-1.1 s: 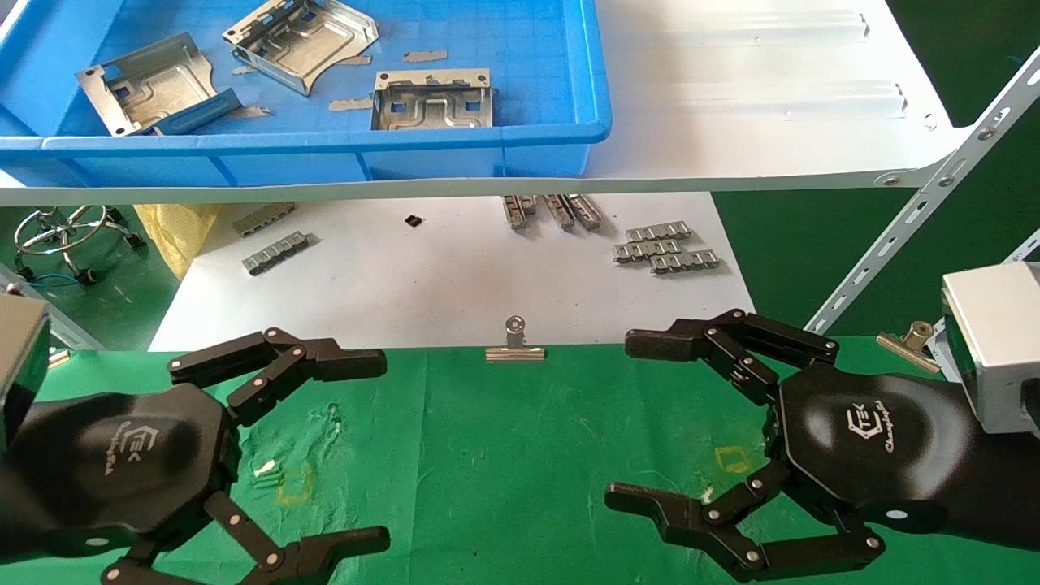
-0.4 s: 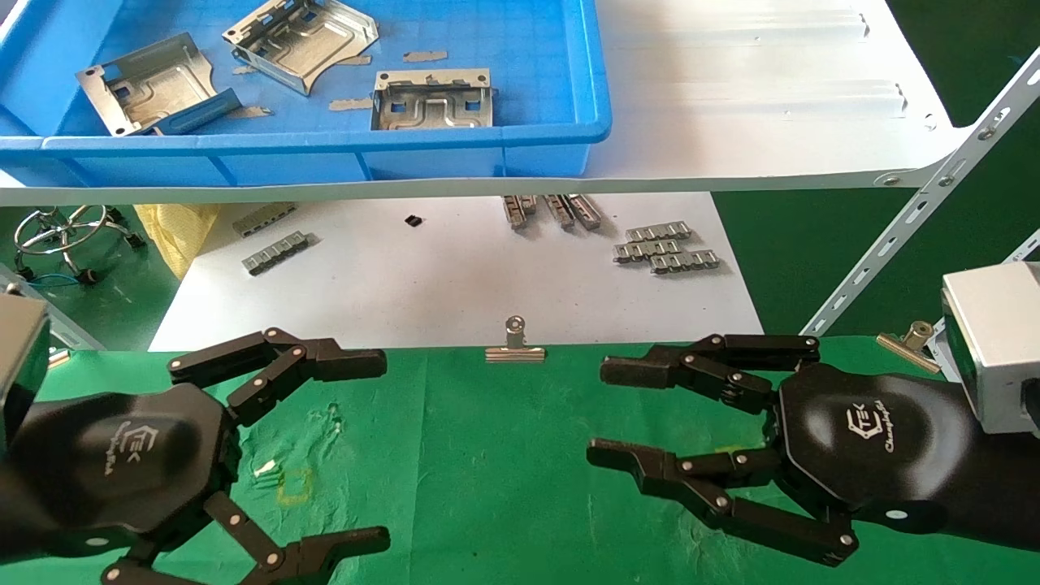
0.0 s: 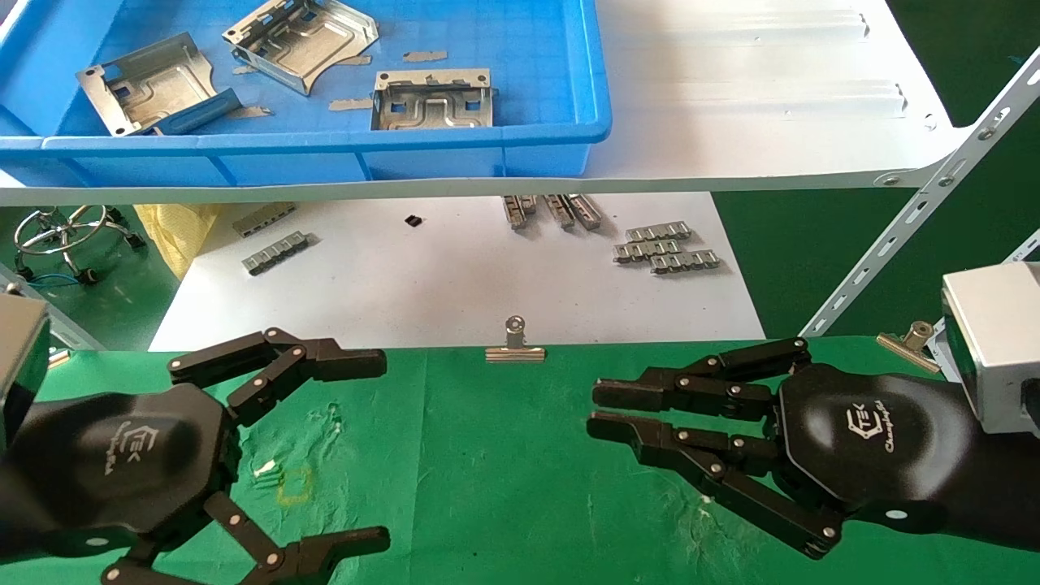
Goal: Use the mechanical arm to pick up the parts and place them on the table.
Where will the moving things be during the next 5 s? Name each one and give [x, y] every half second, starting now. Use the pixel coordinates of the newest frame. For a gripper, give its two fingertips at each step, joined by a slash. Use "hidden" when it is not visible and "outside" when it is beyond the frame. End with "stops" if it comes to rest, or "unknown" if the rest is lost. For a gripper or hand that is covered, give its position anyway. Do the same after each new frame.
silver stamped metal bracket: [302, 39] [302, 39] [302, 39] [302, 39] [302, 39] [301, 32] [316, 21] [360, 21] [358, 189] [320, 432] [273, 504]
left gripper: [385, 362]/[388, 538] [375, 278]/[387, 439] [344, 0]/[351, 2] [324, 15]/[316, 23] [303, 24]/[294, 35] [284, 14]/[279, 26] [293, 4]/[289, 14] [331, 1]/[327, 5] [339, 146]/[336, 160] [319, 361]/[316, 392] [281, 439]/[277, 465]
right gripper: [591, 392]/[587, 424] [591, 401]/[590, 413] [591, 401]/[590, 413] [594, 390]/[588, 426] [604, 368]/[591, 454] [620, 347]/[601, 486] [628, 341]/[608, 498] stops

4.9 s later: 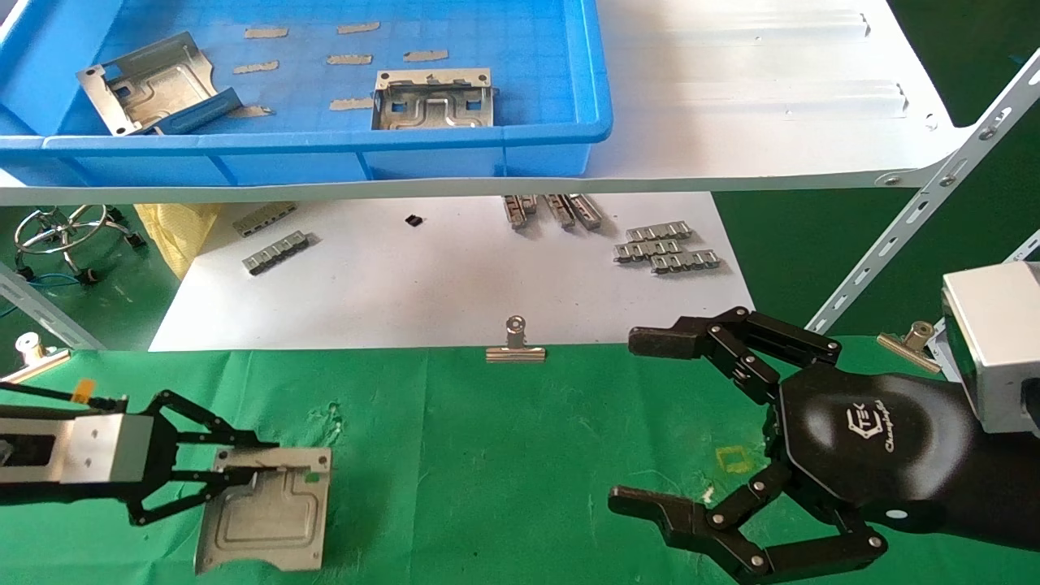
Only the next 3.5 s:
silver stamped metal bracket: [266, 509] [297, 487] stops
left gripper: [278, 445]/[273, 470] [296, 416]/[294, 447] [288, 387]/[297, 442] [280, 358]/[300, 438] [304, 333]/[324, 430] [333, 327]/[351, 438] [360, 334]/[370, 471] [382, 357]/[387, 526]

